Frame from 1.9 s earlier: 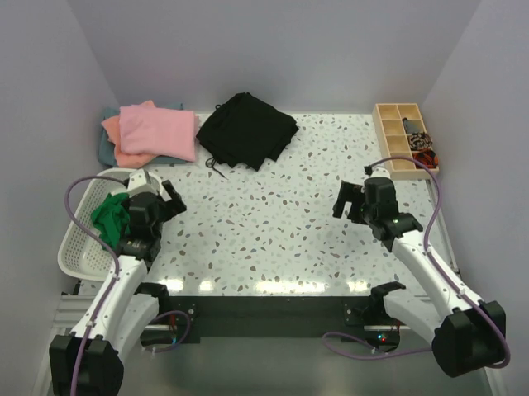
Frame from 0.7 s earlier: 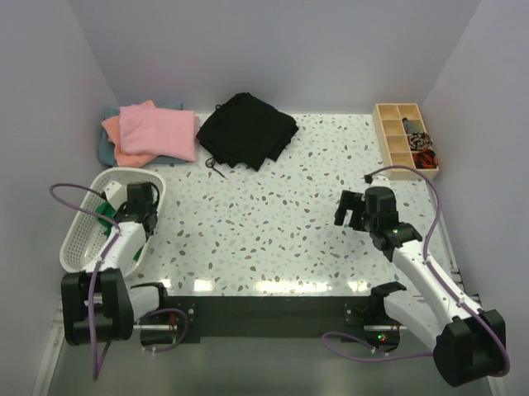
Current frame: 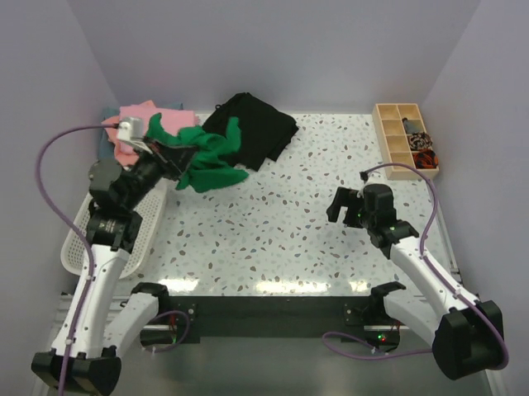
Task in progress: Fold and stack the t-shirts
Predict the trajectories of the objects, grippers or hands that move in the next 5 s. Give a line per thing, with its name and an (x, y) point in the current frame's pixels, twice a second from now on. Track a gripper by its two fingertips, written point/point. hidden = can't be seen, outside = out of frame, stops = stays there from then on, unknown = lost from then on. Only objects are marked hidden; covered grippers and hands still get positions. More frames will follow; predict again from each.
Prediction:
green t-shirt: (203, 155) (240, 212) (248, 224) (237, 223) (250, 224) (276, 231) (277, 231) (271, 231) stops
white laundry basket: (114, 222) (114, 222) (114, 222) (114, 222) (104, 221) stops
robot's left gripper: (195, 145)/(196, 145) (245, 227)/(265, 235) (221, 200)/(248, 203) (179, 212)/(206, 206) (163, 211)/(184, 200) (170, 209)/(187, 200) (191, 208)/(208, 203) (191, 208)/(207, 203) (188, 208)/(204, 202) (176, 209)/(193, 201) (170, 205)/(187, 195)
robot's right gripper: (328, 210)/(353, 214) (323, 210)/(348, 212) (278, 232)/(300, 225) (240, 240)/(256, 229) (269, 223)/(269, 222) (318, 210)/(350, 208) (266, 246)/(290, 230) (236, 223)/(257, 204) (222, 212)/(242, 192) (218, 213)/(236, 193) (230, 197)/(247, 185)

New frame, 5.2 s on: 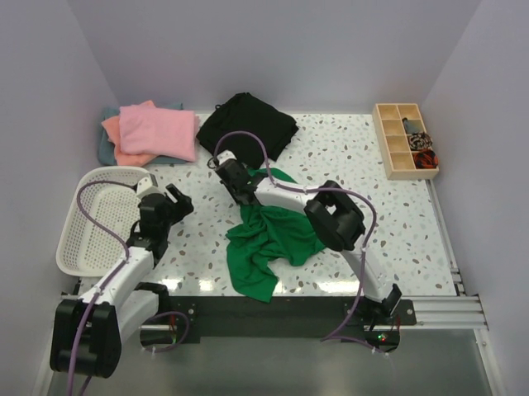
green t-shirt: (273, 233) (274, 225) (276, 186) (287, 223) (298, 239) (306, 243) (306, 243) (306, 243) (306, 241) (309, 233) (298, 209)
robot's left gripper: (171, 208)/(189, 198) (179, 210)/(196, 201) (180, 209)/(197, 200) (180, 209)/(197, 200) (191, 207)/(207, 200) (201, 192)/(216, 187) (201, 197)/(216, 192) (200, 201)/(215, 196) (200, 201)/(215, 196) (201, 200)/(216, 195) (216, 198)/(231, 195)
robot's right gripper: (242, 191)/(242, 191) (262, 142)/(262, 142) (259, 97)/(259, 97) (339, 173)/(339, 173) (334, 206)/(367, 206) (283, 234)/(308, 221) (267, 252)/(287, 235) (280, 246)/(289, 238) (291, 205)/(291, 205) (318, 160)/(318, 160) (295, 110)/(295, 110)

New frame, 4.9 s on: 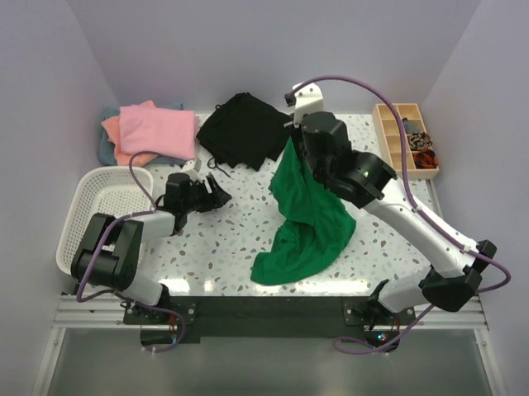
green t-shirt: (306, 218) (263, 167) (290, 216) (301, 239) (301, 239) (301, 239) (301, 238) (299, 231) (298, 230) (301, 234) (300, 238)
robot's left gripper: (216, 199)/(230, 196) (216, 194)/(230, 190) (213, 191)/(228, 187) (214, 191)/(229, 187) (251, 166)/(265, 167) (269, 175)/(283, 177) (281, 181)/(292, 186) (274, 196)/(282, 199) (254, 200)/(254, 200) (247, 197)/(247, 197) (241, 240)/(244, 241)
robot's right gripper: (302, 127)/(302, 127) (283, 68)/(283, 68) (335, 200)/(335, 200) (334, 242)/(348, 241) (331, 236)/(347, 238) (326, 234)/(341, 237) (330, 240)/(330, 240) (305, 163)/(305, 163) (333, 206)/(333, 206) (347, 225)/(347, 225) (322, 245)/(335, 243)

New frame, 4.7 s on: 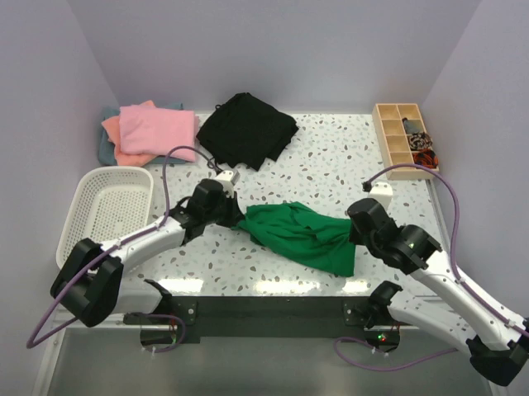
green t-shirt: (303, 236) (299, 239) (295, 241) (291, 244) (291, 243) (291, 243) (294, 240) (314, 226) stops
robot's left gripper: (243, 216)/(243, 216) (230, 241)/(246, 243) (237, 210)/(257, 212) (234, 214)/(254, 217) (236, 215)/(256, 218) (236, 217)/(256, 220) (236, 219)/(256, 222) (238, 219)/(257, 222) (250, 210)/(271, 213) (271, 186)/(289, 190) (292, 198)/(297, 200)
robot's right gripper: (353, 227)/(353, 227) (315, 248)/(337, 243) (295, 230)/(321, 217) (294, 228)/(313, 218) (309, 211)/(309, 211) (302, 222)/(317, 216) (310, 227)/(310, 227) (344, 184)/(344, 184) (342, 192)/(342, 192) (346, 203)/(346, 203) (346, 204)/(346, 204)

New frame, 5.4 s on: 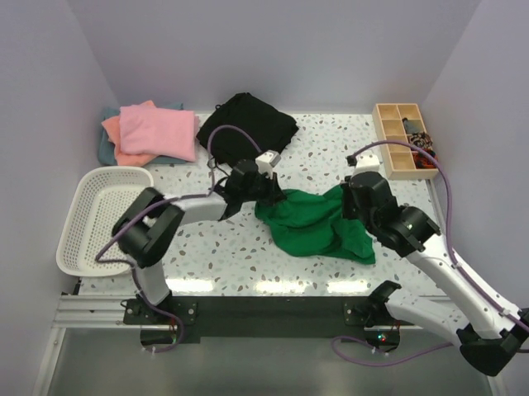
green t-shirt: (317, 223) (281, 226) (266, 236) stops
robot's left gripper: (285, 195)/(285, 195) (220, 199)/(221, 199) (206, 228)/(230, 228) (223, 221)/(248, 223) (223, 228)/(247, 228) stops
robot's right gripper: (345, 197)/(345, 197) (331, 195)/(331, 195) (317, 236)/(325, 232) (314, 244)/(322, 242) (295, 244)/(307, 236) (291, 245)/(300, 238) (294, 247)/(303, 243) (296, 246)/(304, 243) (312, 233)/(312, 233) (296, 239)/(308, 233) (288, 242)/(298, 238)

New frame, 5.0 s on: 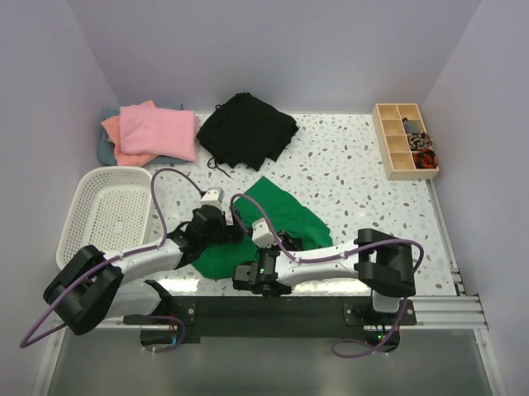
green t-shirt: (264, 236) (263, 235) (261, 234) (260, 233) (265, 233) (270, 229) (275, 220) (281, 211) (281, 211) (281, 226) (286, 261)
robot's left gripper: (219, 227)/(244, 227) (219, 228)/(244, 227) (218, 225)/(243, 225) (212, 200)/(238, 200) (218, 209)/(244, 210) (226, 218)/(250, 220) (225, 234)/(239, 236) (224, 200)/(224, 200) (169, 173)/(169, 173) (121, 189)/(121, 189) (196, 214)/(196, 214)
robot's right gripper: (289, 242)/(299, 238) (307, 232)/(307, 232) (320, 217)/(320, 217) (340, 187)/(340, 187) (380, 181)/(380, 181) (377, 180)/(377, 180) (365, 179)/(365, 179) (376, 178)/(376, 178) (414, 160)/(414, 160) (482, 135)/(482, 135) (375, 147)/(375, 147)

